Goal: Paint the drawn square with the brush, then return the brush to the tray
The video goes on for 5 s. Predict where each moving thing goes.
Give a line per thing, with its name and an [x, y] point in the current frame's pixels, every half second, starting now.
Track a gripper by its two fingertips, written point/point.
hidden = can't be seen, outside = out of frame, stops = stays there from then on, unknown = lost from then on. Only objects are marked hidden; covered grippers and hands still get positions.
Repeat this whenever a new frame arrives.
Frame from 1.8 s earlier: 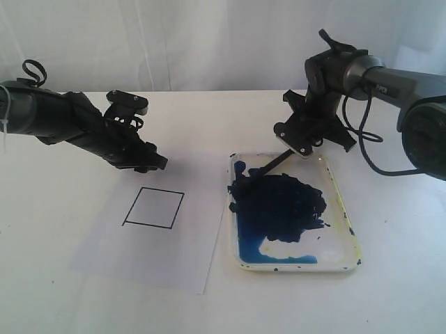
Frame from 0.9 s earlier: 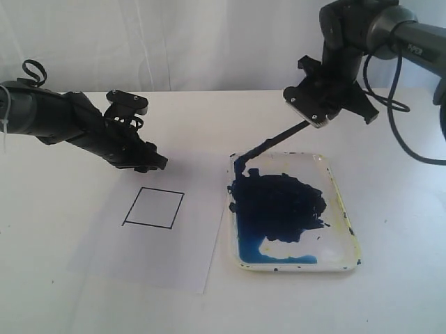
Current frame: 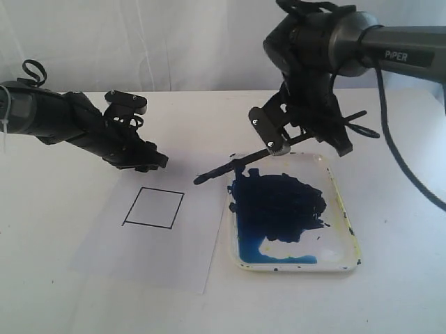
black paintbrush: [280, 148] [257, 151] [233, 154] [229, 163] [224, 171] [221, 176] [223, 173] [223, 175] [223, 176] [225, 175] [227, 174]
robot's right gripper: [353, 124]/[349, 118] [318, 128]/[316, 121] [306, 132]/[305, 125] [299, 144]/[298, 137] [295, 143]/[294, 136] [289, 156]/[288, 149] [291, 151]/[290, 144] [292, 151]/[291, 144] [294, 151]/[293, 144] [294, 151]/[293, 144] [298, 151]/[297, 144]

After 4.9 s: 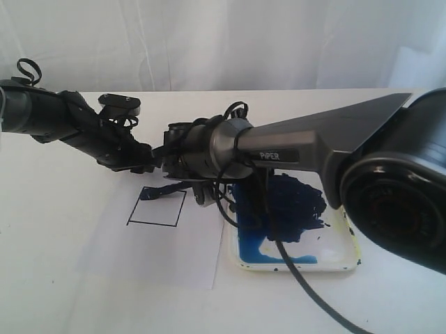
black paintbrush: [226, 174] [231, 174] [236, 174] [241, 174] [243, 173] [248, 174] [247, 177] [248, 178] [249, 176] [249, 172] [249, 172]
robot's right gripper: [297, 150]/[296, 143] [308, 159]/[307, 152] [313, 151]/[312, 143] [313, 151]/[312, 143] [313, 149]/[313, 142] [317, 152]/[317, 145] [313, 155]/[313, 148] [317, 159]/[316, 152] [317, 152]/[316, 145] [318, 148]/[317, 141] [318, 147]/[317, 140]

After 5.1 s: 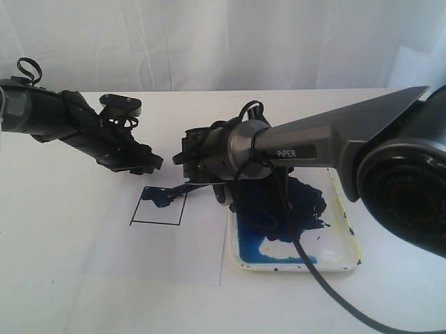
black paintbrush: [249, 172] [249, 162] [251, 161] [256, 165] [253, 161] [249, 158] [257, 154] [259, 153] [255, 156] [251, 161] [250, 157]
robot's right gripper: [318, 147]/[317, 140] [318, 143]/[317, 136] [327, 141]/[325, 134] [327, 140]/[326, 133] [322, 128]/[319, 121] [316, 129]/[313, 122] [321, 122]/[318, 115] [325, 120]/[322, 113] [318, 125]/[314, 119] stops

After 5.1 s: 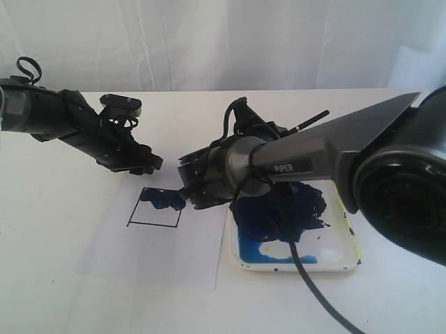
black paintbrush: [250, 156] [256, 151] [257, 157] [259, 158] [251, 160] [238, 162] [230, 158] [220, 170] [217, 174] stops
white paper with drawn square: [163, 217] [166, 215] [166, 215] [168, 214] [163, 217] [152, 222] stops
robot's left gripper: [130, 166]/[157, 171] [130, 166]/[157, 171] [130, 166]/[157, 171] [130, 166]/[157, 171] [130, 166]/[157, 171] [130, 166]/[156, 171] [129, 167]/[157, 169] [129, 168]/[157, 167] [131, 166]/[162, 165] [129, 161]/[158, 167] [133, 158]/[145, 173]
robot's right gripper: [314, 124]/[311, 117] [323, 121]/[320, 115] [322, 128]/[319, 121] [326, 127]/[324, 120] [325, 127]/[323, 121] [304, 131]/[302, 124] [307, 134]/[306, 126] [295, 142]/[293, 134] [294, 145]/[293, 138] [294, 146]/[293, 139] [294, 152]/[294, 145]

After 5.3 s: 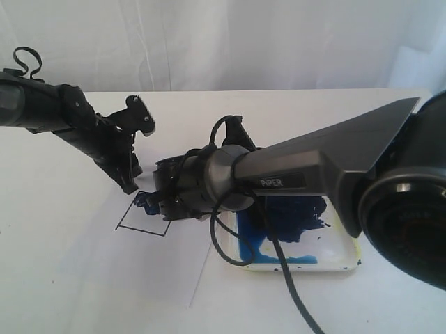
black paintbrush: [217, 177] [217, 176] [216, 178] [215, 183] [212, 185] [207, 188] [203, 192] [200, 195] [200, 194] [205, 194] [208, 191]
robot's right gripper: [295, 152]/[294, 145] [293, 152]/[292, 145] [293, 150]/[292, 143] [289, 150]/[288, 143] [283, 154]/[282, 147] [279, 158]/[278, 151] [275, 160]/[273, 153] [274, 160]/[272, 153] [275, 160]/[273, 153] [278, 161]/[277, 154] [284, 153]/[282, 146]

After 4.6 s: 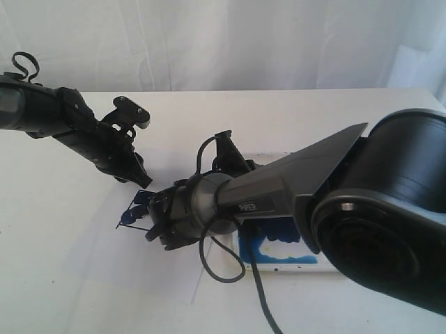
black paintbrush: [207, 193] [208, 190] [208, 190] [209, 191] [209, 194] [210, 198] [212, 201] [219, 202] [225, 203] [231, 203] [235, 202]
robot's right gripper: [283, 158]/[282, 151] [284, 153]/[282, 146] [283, 153]/[282, 146] [283, 153]/[282, 146] [277, 156]/[275, 149] [279, 162]/[277, 156] [288, 168]/[287, 161] [292, 173]/[291, 166] [298, 169]/[297, 162] [307, 164]/[306, 157] [314, 173]/[312, 166]

